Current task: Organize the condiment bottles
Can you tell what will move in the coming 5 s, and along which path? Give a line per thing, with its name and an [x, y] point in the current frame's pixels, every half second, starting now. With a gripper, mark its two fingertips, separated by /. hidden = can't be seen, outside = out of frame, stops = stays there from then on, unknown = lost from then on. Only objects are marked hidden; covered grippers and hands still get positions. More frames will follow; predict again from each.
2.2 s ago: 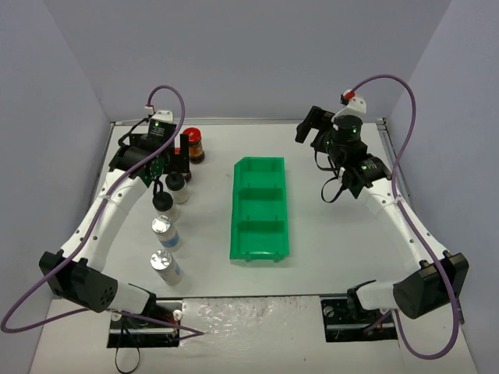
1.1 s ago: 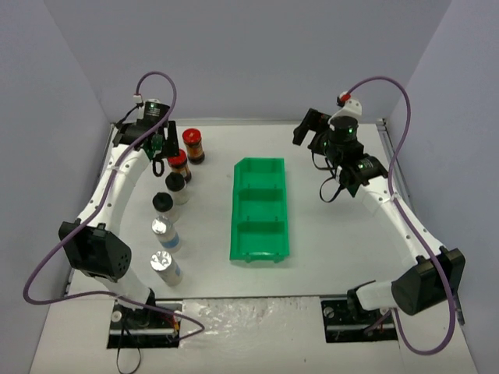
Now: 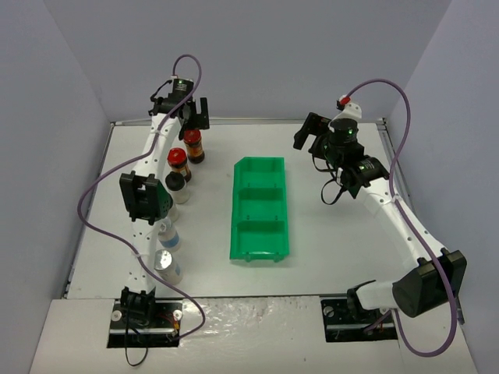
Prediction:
red-lidded sauce jar: [193, 146] [193, 146] [193, 145] [193, 146] [202, 134] [208, 131] [228, 148] [240, 155] [255, 160] [263, 164] [264, 167]
robot's left gripper: [180, 130]/[205, 128] [182, 139]/[205, 137] [187, 148]/[201, 148] [187, 149]/[202, 149] [196, 134]/[211, 136] [202, 129]/[218, 132] [226, 142]/[239, 147] [238, 148]/[252, 153] [254, 154]/[266, 159] [261, 158]/[274, 163] [260, 166]/[272, 171]
robot's right gripper: [296, 135]/[322, 143] [296, 139]/[323, 147] [296, 142]/[322, 150] [296, 143]/[322, 151] [295, 146]/[321, 154] [296, 147]/[322, 155] [299, 146]/[325, 154] [300, 147]/[326, 155] [301, 149]/[328, 158] [303, 152]/[329, 161] [303, 154]/[329, 163]

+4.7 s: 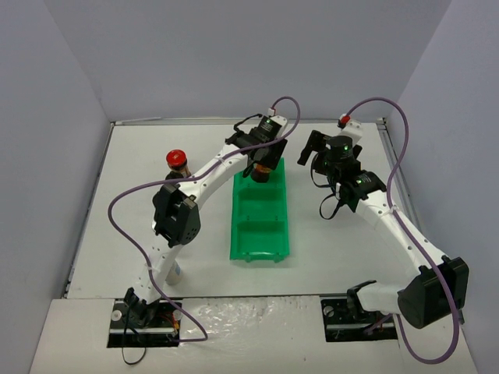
red-lidded sauce jar: [264, 164] [264, 169] [259, 173] [254, 176] [257, 174] [263, 170] [265, 169] [262, 170] [259, 170] [255, 171] [250, 171]
green three-compartment bin: [260, 210] [260, 211] [260, 216] [258, 222] [259, 220] [260, 215] stops
robot's left gripper: [262, 158]/[274, 163] [260, 166]/[272, 171] [254, 169]/[266, 173] [245, 176]/[257, 181] [253, 171]/[265, 176] [260, 167]/[271, 173] [260, 165]/[271, 170] [254, 168]/[270, 175] [254, 170]/[266, 176] [251, 170]/[262, 176] [244, 170]/[256, 175]
robot's right gripper: [303, 152]/[329, 161] [303, 154]/[329, 163] [303, 156]/[329, 165] [302, 157]/[328, 166] [301, 158]/[328, 166] [301, 159]/[328, 167] [300, 160]/[327, 168] [300, 161]/[326, 169] [299, 162]/[325, 170] [296, 157]/[321, 165] [285, 142]/[309, 152]

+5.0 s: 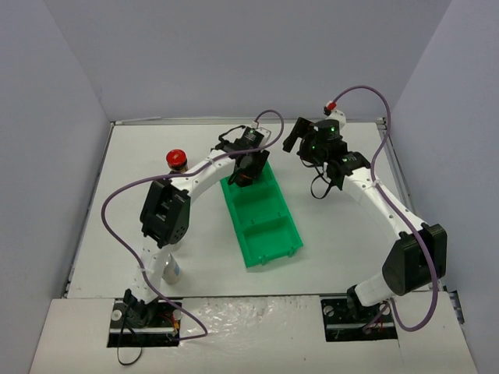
red-lidded sauce jar: [249, 171] [249, 169] [251, 168] [253, 168] [262, 161] [265, 159] [265, 160] [258, 165] stops
robot's left gripper: [245, 169]/[256, 175] [241, 164]/[253, 169] [246, 171]/[258, 174] [250, 171]/[262, 174] [262, 165]/[273, 168] [264, 164]/[274, 168] [257, 165]/[273, 169] [249, 167]/[264, 174] [245, 168]/[260, 177] [231, 154]/[249, 163] [181, 144]/[204, 147]
robot's right gripper: [285, 142]/[309, 152] [284, 144]/[303, 158] [280, 142]/[298, 156] [279, 144]/[297, 157] [279, 145]/[297, 158] [280, 146]/[299, 158] [281, 146]/[300, 158] [282, 147]/[301, 159] [282, 147]/[302, 159] [286, 162]/[308, 171] [280, 168]/[302, 174]

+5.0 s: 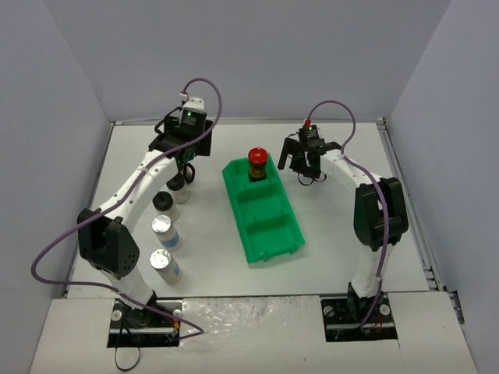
red-lidded sauce jar: [179, 165] [179, 165] [179, 165] [180, 165] [181, 165] [191, 160] [201, 151] [217, 144] [227, 152] [236, 159] [239, 166]
robot's left gripper: [178, 143]/[200, 145] [168, 152]/[189, 151] [168, 154]/[189, 152] [170, 165]/[190, 163] [173, 168]/[189, 166] [181, 160]/[198, 159] [192, 150]/[209, 151] [209, 138]/[227, 142] [219, 146]/[236, 152] [226, 152]/[243, 159] [231, 160]/[247, 166]
robot's right gripper: [280, 168]/[302, 174] [280, 167]/[302, 173] [280, 166]/[302, 172] [280, 166]/[303, 172] [281, 167]/[303, 173] [281, 167]/[304, 173] [281, 167]/[304, 174] [282, 166]/[305, 172] [285, 160]/[308, 167] [292, 157]/[315, 164] [294, 158]/[318, 166]

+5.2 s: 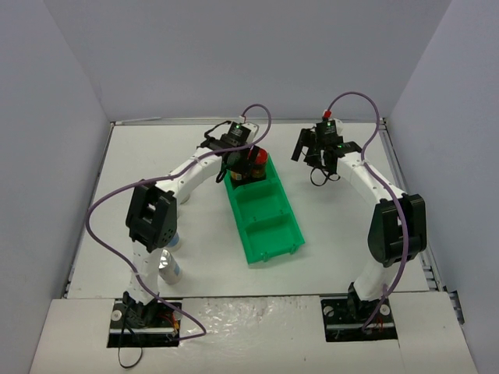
black-capped shaker: [178, 188] [178, 188] [178, 188] [178, 188] [178, 188] [178, 188] [178, 188] [178, 188] [178, 188] [180, 185] [189, 168]
robot's left gripper: [231, 164]/[247, 170] [232, 165]/[247, 171] [229, 161]/[249, 170] [228, 147]/[249, 156] [193, 135]/[220, 141] [156, 170]/[183, 169] [164, 174]/[189, 171] [167, 181]/[192, 177] [168, 184]/[189, 181] [171, 184]/[186, 182] [177, 164]/[192, 163]

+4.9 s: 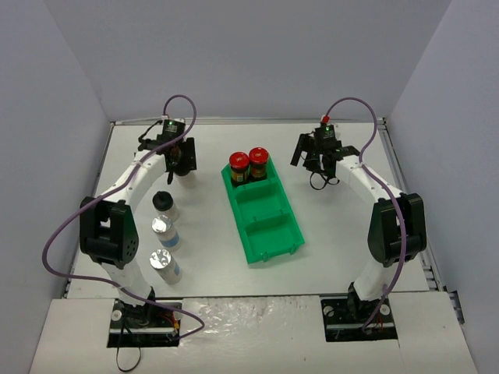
black-capped shaker: [184, 171] [209, 153] [235, 155] [268, 174] [273, 187] [272, 195] stops
robot's left gripper: [176, 168]/[191, 167] [202, 149]/[218, 152] [227, 150]/[243, 156] [262, 168]/[276, 177] [266, 181]/[278, 190] [266, 190]/[278, 199] [270, 193]/[282, 201] [267, 190]/[285, 204] [264, 180]/[282, 195] [241, 170]/[262, 184] [177, 175]/[201, 178]
robot's right gripper: [294, 163]/[317, 170] [294, 163]/[317, 170] [299, 160]/[323, 169] [312, 155]/[336, 165] [315, 158]/[338, 168] stops

